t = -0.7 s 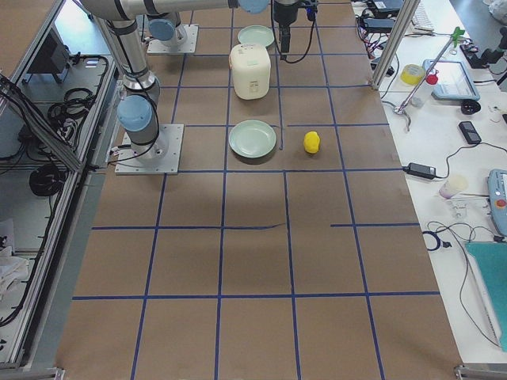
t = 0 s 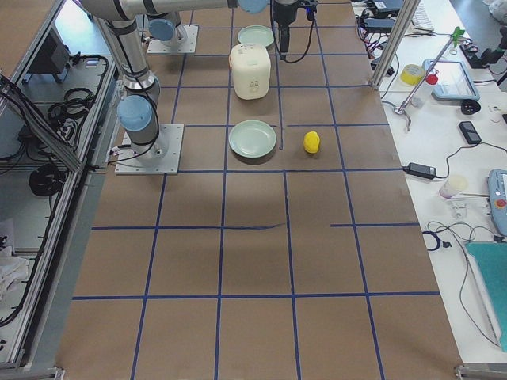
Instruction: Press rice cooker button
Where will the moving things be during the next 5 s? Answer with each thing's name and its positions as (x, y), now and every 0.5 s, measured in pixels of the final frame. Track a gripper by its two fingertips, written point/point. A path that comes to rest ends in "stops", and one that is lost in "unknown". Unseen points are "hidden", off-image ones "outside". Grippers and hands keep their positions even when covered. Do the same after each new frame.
cream rice cooker lid: (250, 55) (250, 55) (250, 55) (250, 55) (250, 55) (250, 55) (250, 55) (249, 53) (249, 47) (248, 41) (248, 35)
black robot gripper: (283, 59)/(283, 58) (282, 59)/(282, 57) (282, 59)/(282, 57) (274, 58)/(274, 56) (264, 56)/(264, 55) (254, 56)/(254, 54) (253, 61)/(253, 59) (255, 62)/(255, 61) (261, 59)/(261, 58) (267, 56)/(267, 55) (273, 55)/(273, 53)

